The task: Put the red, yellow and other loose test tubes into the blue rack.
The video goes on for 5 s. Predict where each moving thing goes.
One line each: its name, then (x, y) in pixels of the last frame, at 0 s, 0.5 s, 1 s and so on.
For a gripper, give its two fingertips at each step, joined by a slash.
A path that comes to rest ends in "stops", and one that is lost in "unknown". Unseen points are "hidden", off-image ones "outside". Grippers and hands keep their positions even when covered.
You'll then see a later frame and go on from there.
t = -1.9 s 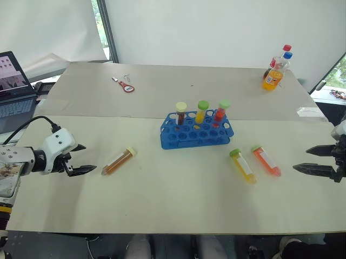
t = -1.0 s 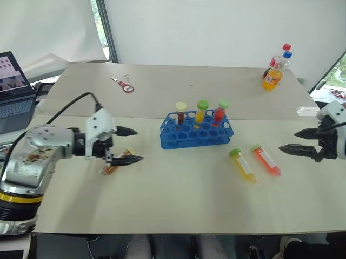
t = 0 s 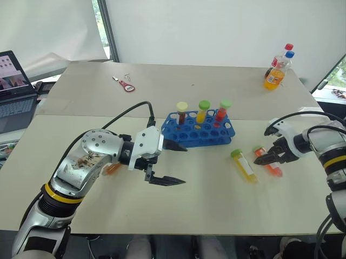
red test tube with green cap: (267, 161) (260, 137) (252, 112) (239, 111) (229, 115) (227, 118) (227, 128) (233, 127) (236, 127) stops
yellow test tube with green cap: (243, 166) (243, 166) (243, 166) (243, 166) (243, 166) (243, 166) (243, 166) (243, 166) (243, 165) (243, 162) (243, 159)
blue test tube rack: (197, 130) (197, 130) (197, 130) (197, 130) (197, 130) (197, 130) (198, 130) (202, 132) (204, 133) stops
left gripper: (186, 182)/(188, 151) (184, 173)/(184, 144) (183, 165)/(181, 137) (186, 161)/(181, 135) (187, 159)/(181, 133) (188, 158)/(181, 132) (188, 156)/(181, 132) (185, 156)/(178, 132) (180, 162)/(175, 136) (181, 169)/(177, 142) (181, 175)/(179, 147)
right gripper: (254, 162)/(268, 153) (249, 135)/(263, 129) (245, 108)/(259, 105) (232, 106)/(246, 104) (223, 111)/(236, 109) (222, 113)/(234, 112) (221, 121)/(240, 119) (236, 140)/(257, 133) (240, 155)/(258, 145) (239, 158)/(253, 149) (238, 162)/(248, 153)

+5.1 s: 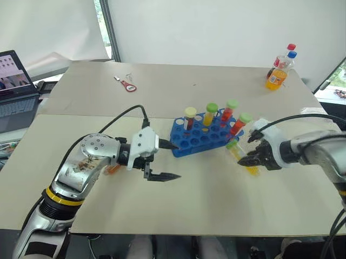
red test tube with green cap: (237, 127) (236, 127) (234, 126) (232, 125) (230, 125) (232, 125) (231, 126) (235, 127) stops
yellow test tube with green cap: (243, 158) (218, 126) (214, 122) (212, 123) (210, 124) (211, 130) (212, 130) (216, 131) stops
brown test tube with cream cap: (119, 161) (119, 161) (119, 161) (119, 161) (119, 161) (119, 161) (119, 161) (119, 161) (128, 156) (166, 138) (204, 120)
left gripper: (181, 176)/(179, 148) (178, 163)/(173, 137) (181, 158)/(174, 134) (182, 157)/(175, 133) (183, 155)/(175, 131) (167, 147)/(157, 126) (132, 160)/(124, 141) (125, 164)/(118, 149) (134, 159)/(128, 150) (173, 141)/(166, 131) (211, 122)/(204, 113)
right gripper: (237, 162)/(247, 154) (211, 129)/(224, 124) (207, 122)/(221, 120) (205, 123)/(218, 122) (203, 124)/(216, 124) (205, 138)/(222, 130) (199, 170)/(209, 149) (200, 180)/(206, 156) (201, 181)/(208, 158) (207, 176)/(219, 156) (212, 170)/(230, 154)

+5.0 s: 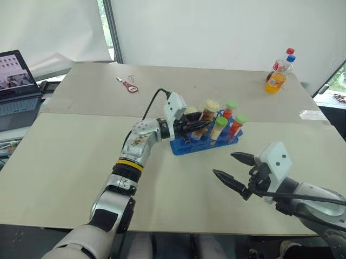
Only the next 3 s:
brown test tube with cream cap: (204, 120) (204, 126) (203, 125) (201, 127) (195, 131) stops
left gripper: (211, 122)/(204, 113) (212, 127)/(203, 118) (209, 127)/(201, 119) (209, 128)/(200, 121) (192, 143)/(183, 126) (155, 154)/(148, 133) (125, 158)/(117, 137)
right gripper: (212, 170)/(230, 154) (218, 168)/(237, 154) (221, 165)/(241, 152) (216, 156)/(237, 144) (221, 156)/(241, 142) (242, 157)/(260, 141) (264, 157)/(279, 139)

